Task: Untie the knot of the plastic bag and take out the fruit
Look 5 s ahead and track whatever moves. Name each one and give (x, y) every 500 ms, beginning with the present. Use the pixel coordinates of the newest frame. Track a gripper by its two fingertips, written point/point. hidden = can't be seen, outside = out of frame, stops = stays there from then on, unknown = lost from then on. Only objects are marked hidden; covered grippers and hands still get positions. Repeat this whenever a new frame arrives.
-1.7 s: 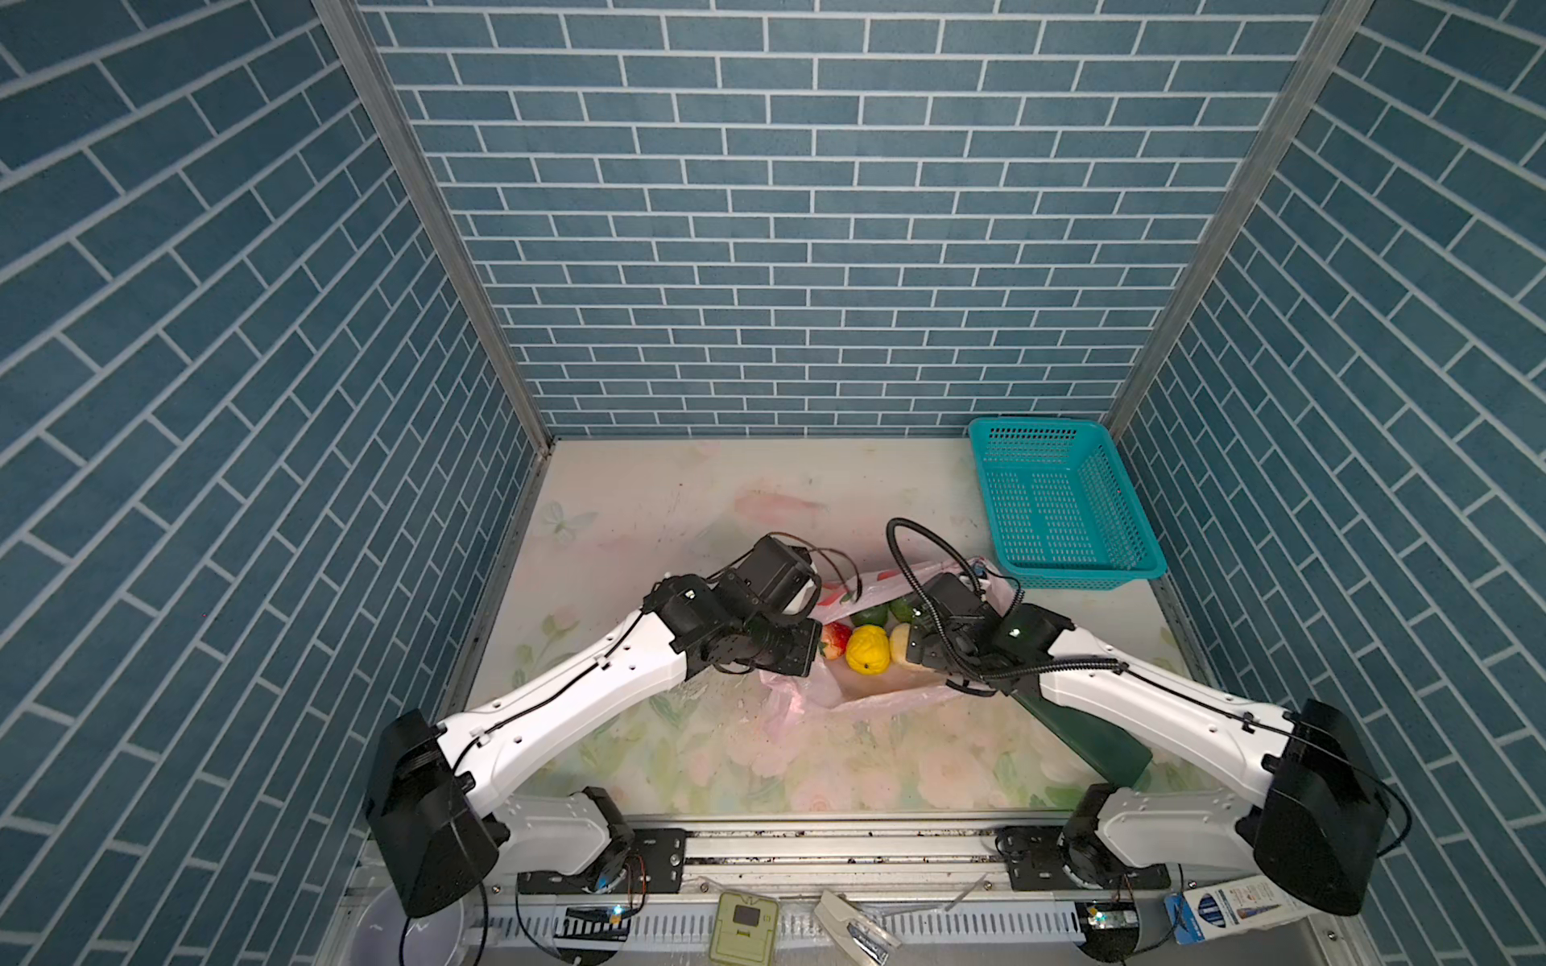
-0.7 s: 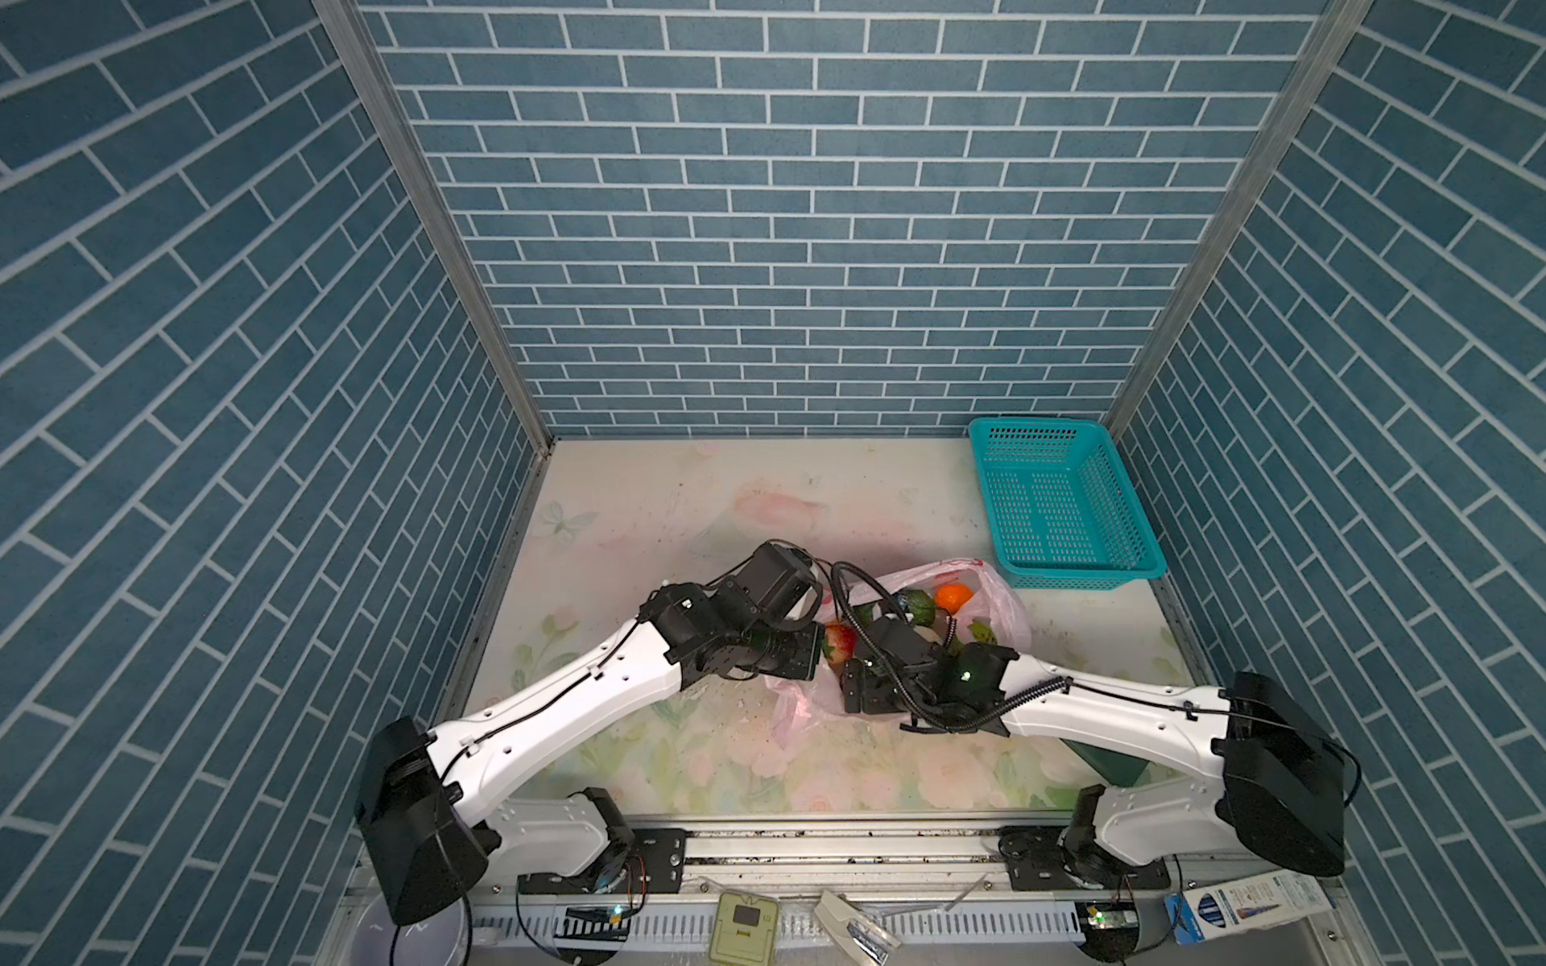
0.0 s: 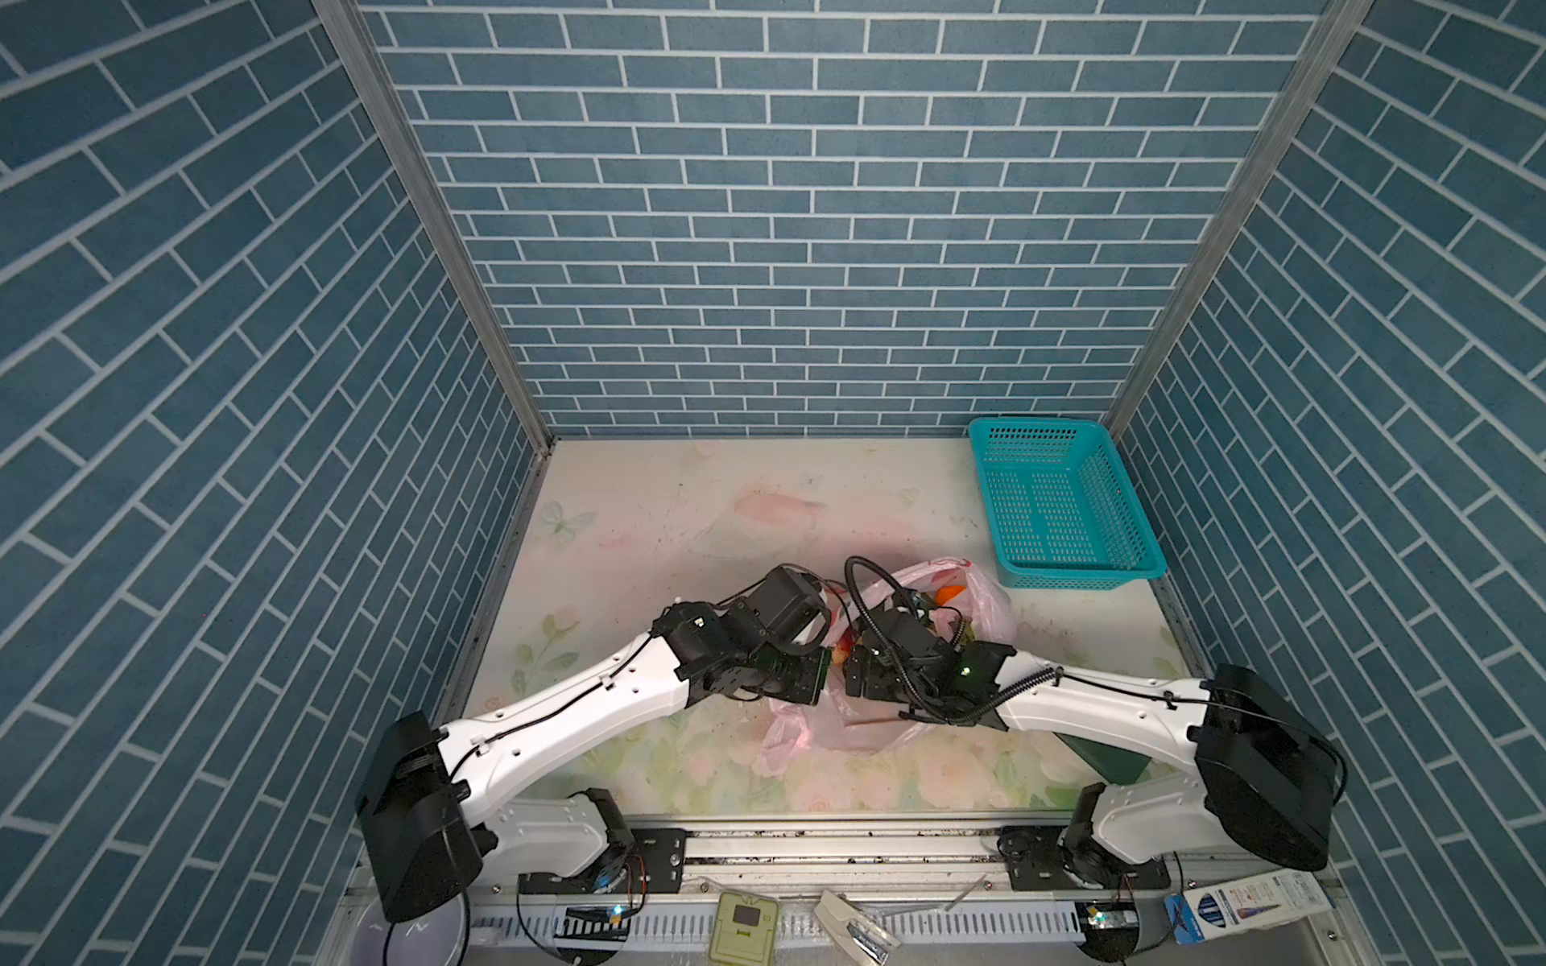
yellow lemon: hidden hidden hidden (870, 657) (865, 661) (864, 657) (884, 625) (946, 569) (1027, 512) (1027, 510) (1022, 522)
robot's left gripper: (820, 682)/(821, 683) (823, 677)/(825, 677) (825, 672)/(827, 672) (822, 664)/(824, 665) (826, 650)/(827, 650) (827, 640)/(829, 640) stops
robot's right gripper: (844, 668)/(896, 675) (853, 644)/(901, 656) (848, 651)/(886, 664) (853, 654)/(882, 665) (844, 671)/(873, 676) (845, 674)/(874, 675) (860, 649)/(891, 648) (924, 564)/(954, 571) (1013, 504)/(1040, 523) (1013, 494)/(1037, 512) (1008, 499)/(1042, 523)

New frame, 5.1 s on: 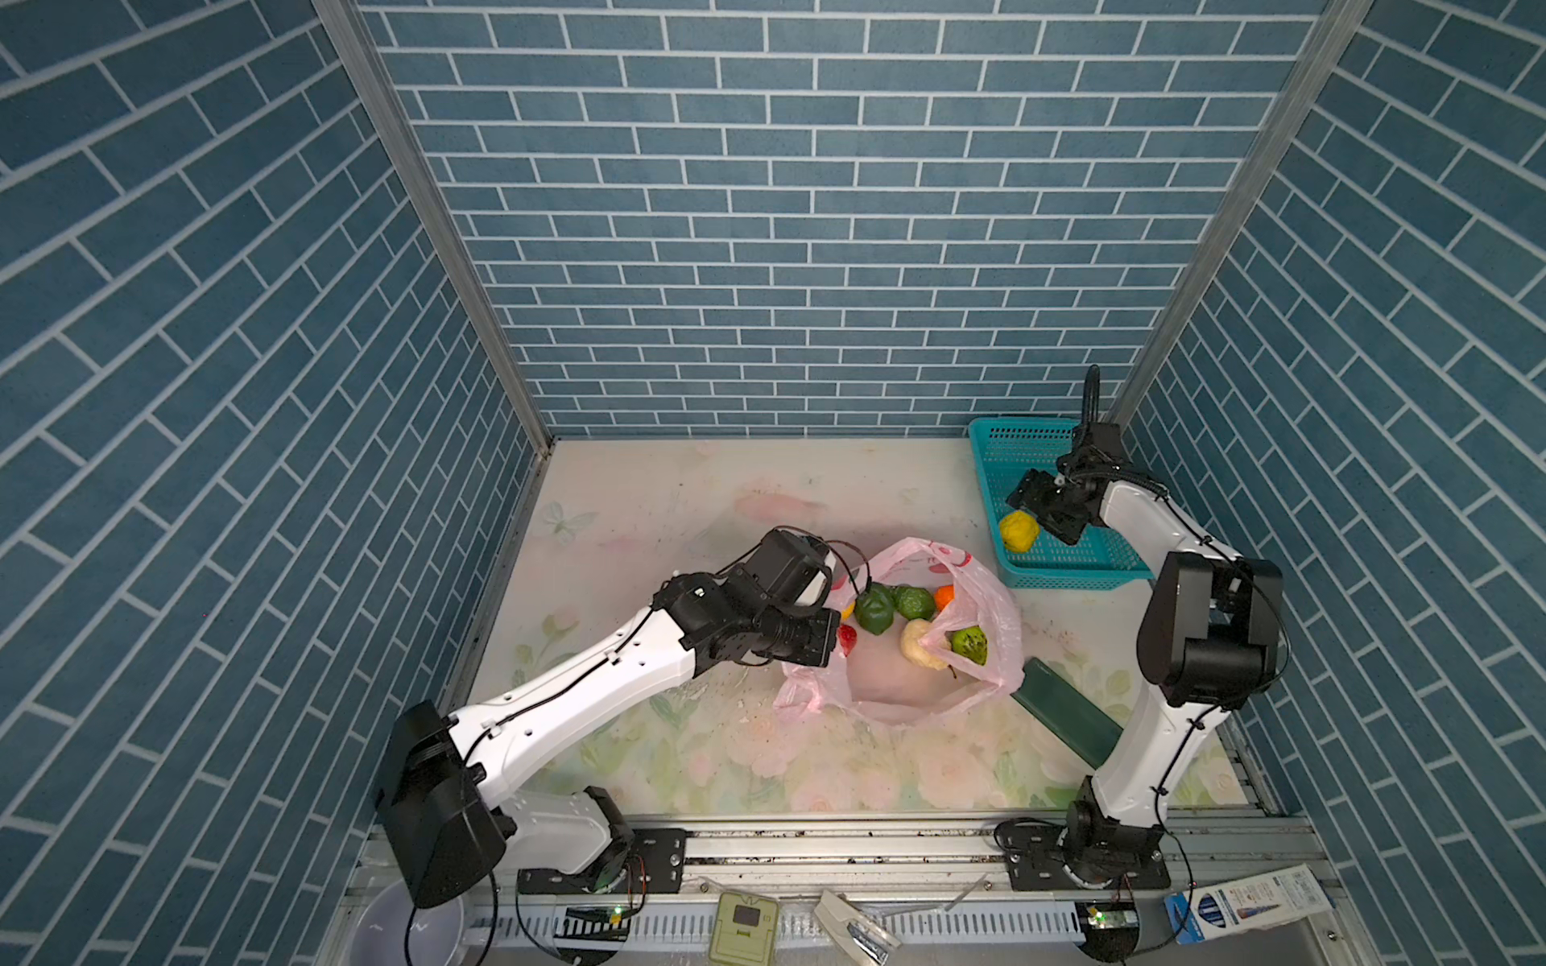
robot's right gripper: (1008, 500)/(1043, 524) (1008, 487)/(1046, 512) (950, 534)/(993, 549) (882, 599)/(928, 600) (855, 643)/(898, 636) (847, 668)/(887, 662) (852, 618)/(895, 625) (853, 593)/(894, 607) (853, 595)/(889, 609) (855, 592)/(885, 605) (844, 608)/(874, 618)

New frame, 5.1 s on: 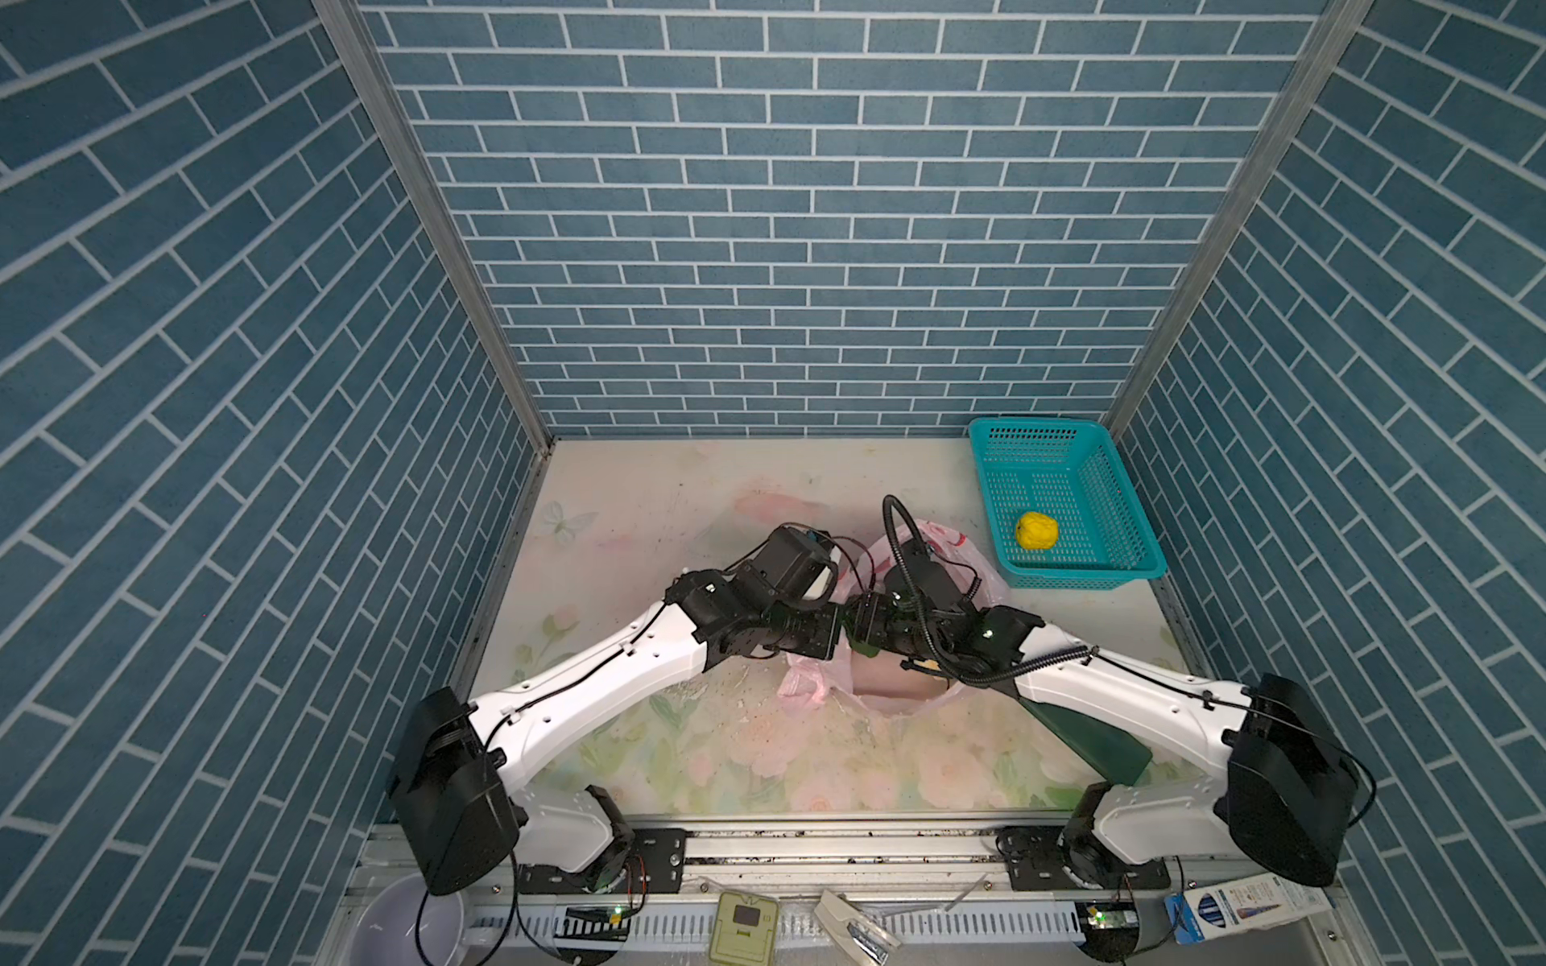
dark green round fruit: (865, 628) (883, 613) (952, 557) (1027, 512) (1028, 514) (1025, 524) (1026, 533) hidden hidden (1024, 539) (1024, 539)
robot's right gripper: (846, 612)/(877, 622) (868, 610)/(901, 619) (932, 540)/(963, 556) (1025, 487)/(1051, 510) (1020, 494)/(1045, 517) (1016, 490)/(1049, 517) (1020, 475)/(1055, 502) (970, 526)/(1011, 547) (898, 589)/(942, 598) (856, 630)/(899, 638) (894, 609)/(935, 625)

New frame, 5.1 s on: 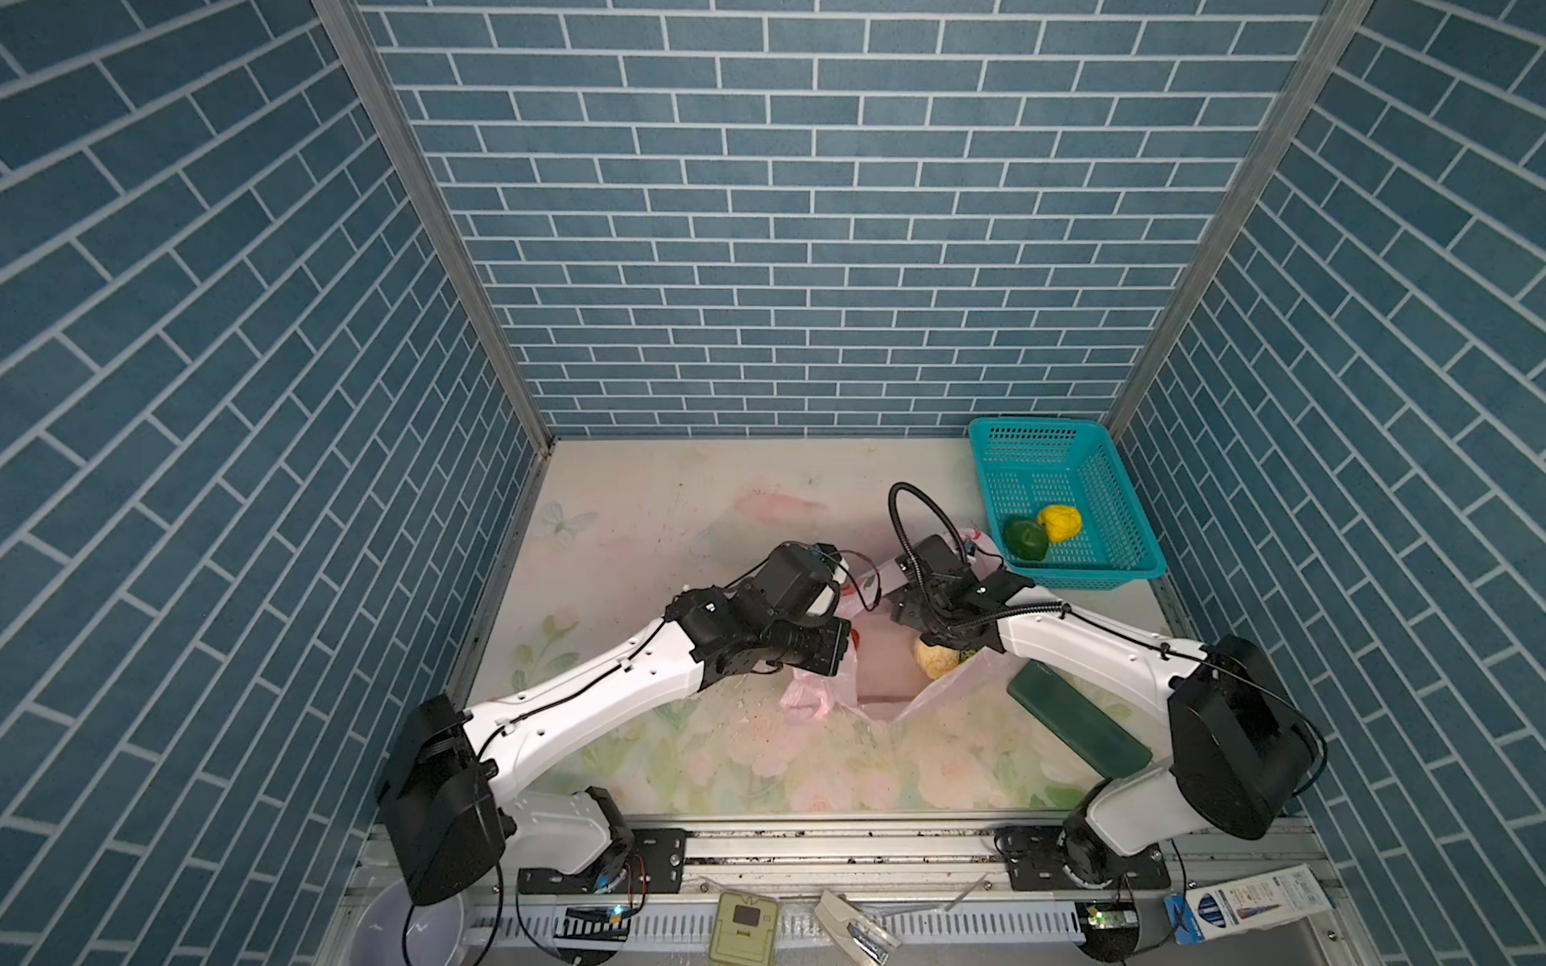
green lime: hidden hidden hidden hidden hidden hidden hidden hidden (912, 602) (980, 536) (1015, 510)
robot's right gripper: (903, 604)/(944, 622) (895, 579)/(936, 601) (889, 586)/(930, 609) (886, 574)/(913, 590) (878, 582)/(903, 597) (859, 582)/(883, 596) (864, 606)/(890, 619) (868, 622)/(897, 633) (893, 605)/(922, 613) (990, 513)/(1016, 531) (1004, 492)/(1026, 511)

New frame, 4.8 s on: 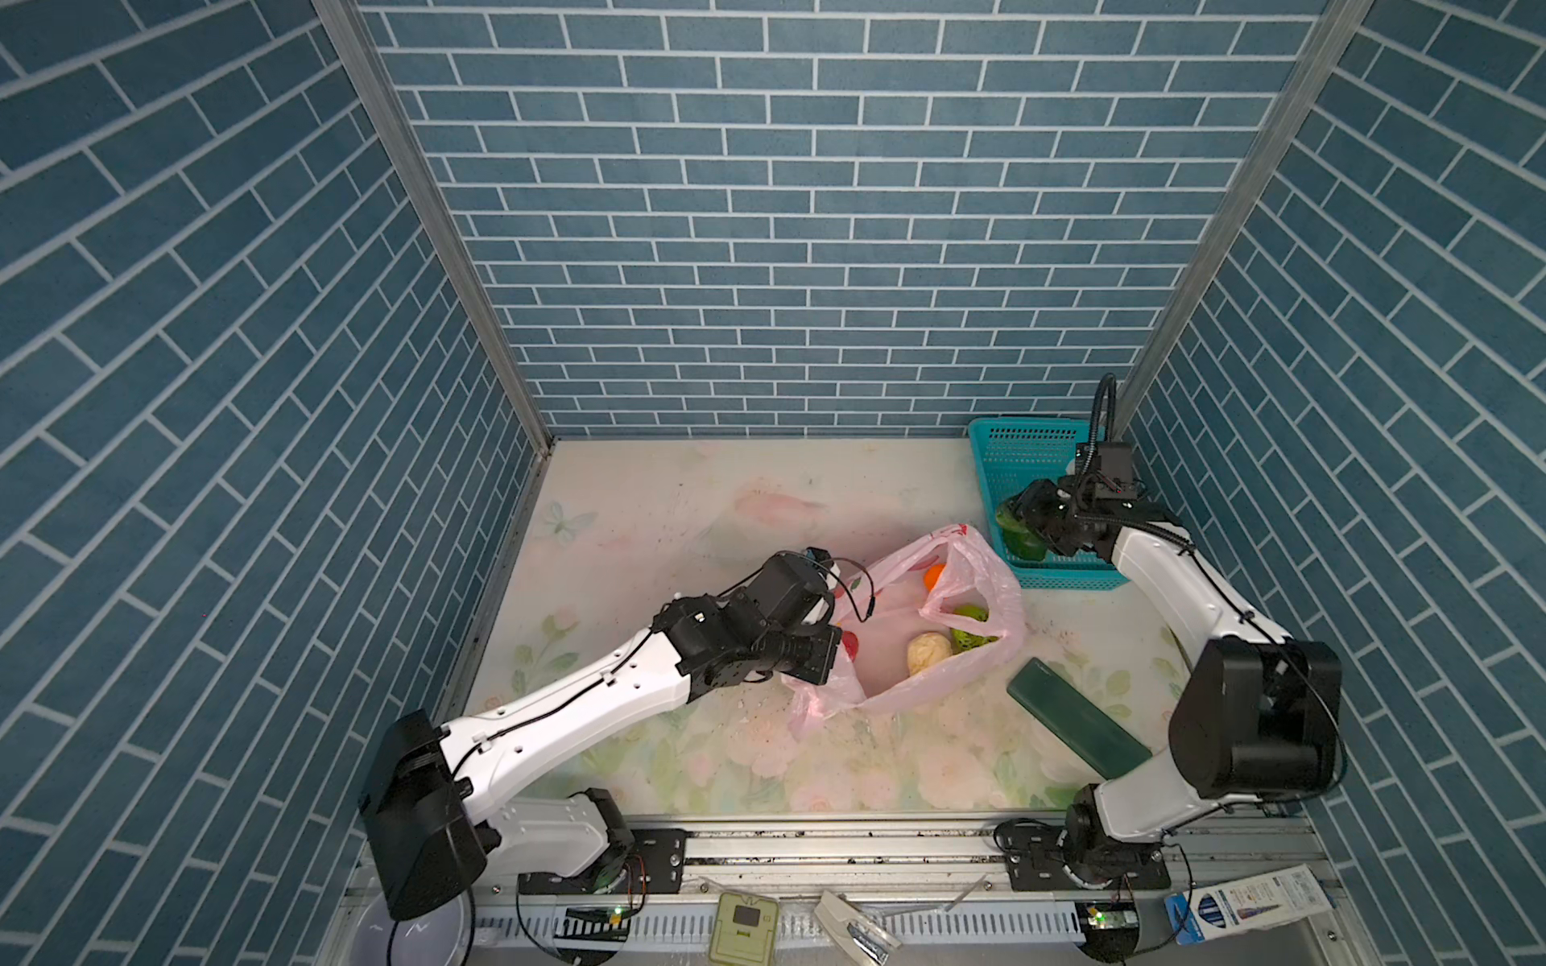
pink plastic bag: (913, 625) (886, 635) (884, 636) (882, 637) (876, 636) (869, 639) stops
robot's left gripper: (831, 648)/(833, 648) (799, 653)/(801, 653) (792, 650)/(793, 651) (792, 641)/(794, 641) (793, 636)/(794, 637) (792, 634)/(793, 635) (796, 644)/(798, 644) (802, 646)/(804, 647) (809, 623)/(810, 624) (802, 615)/(804, 616) (800, 634)/(801, 635)
robot's right gripper: (1007, 503)/(1030, 524) (999, 465)/(1031, 490) (991, 470)/(1026, 495) (912, 531)/(952, 540) (848, 637)/(890, 627) (829, 695)/(869, 684) (824, 642)/(866, 649) (824, 606)/(868, 626) (812, 602)/(854, 621) (826, 633)/(869, 649) (807, 607)/(850, 623)

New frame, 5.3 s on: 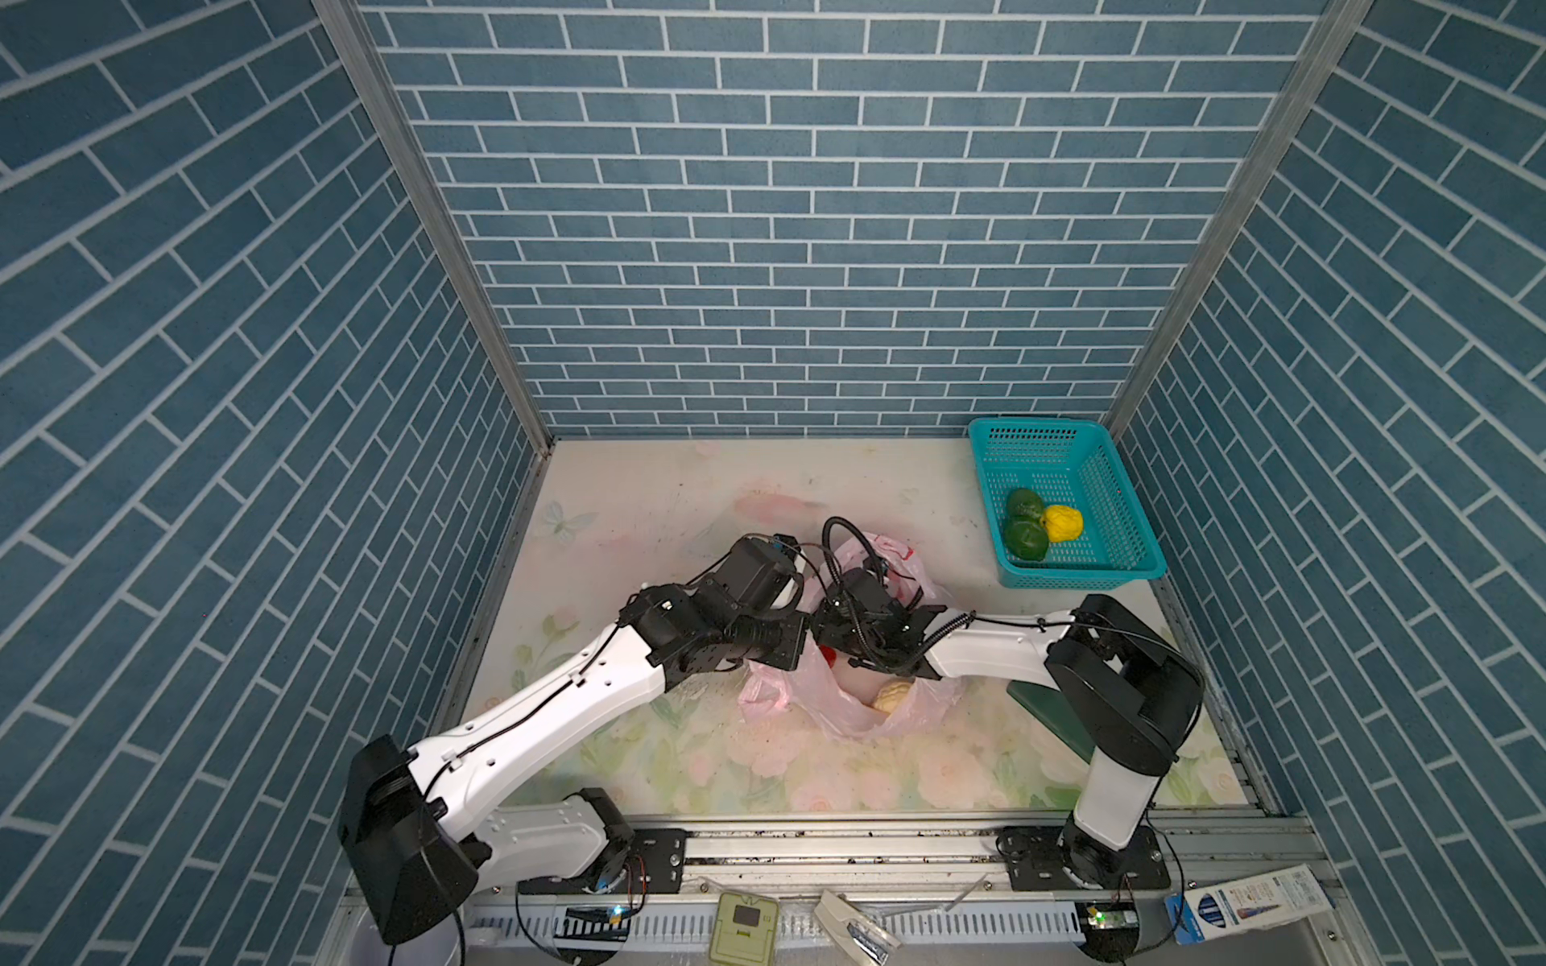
yellow-orange peach: hidden hidden (841, 613) (878, 604) (966, 566) (1058, 524) (1060, 529) (1084, 549) hidden hidden (1094, 555)
robot's right gripper: (813, 618)/(850, 632) (817, 611)/(845, 622) (825, 612)/(853, 619) (858, 620)/(888, 625) (974, 548)/(1003, 564) (1041, 517)/(1066, 538) (1044, 508)/(1080, 535) (1045, 495)/(1084, 525) (957, 541)/(998, 558) (855, 612)/(899, 611) (818, 671)/(861, 660)

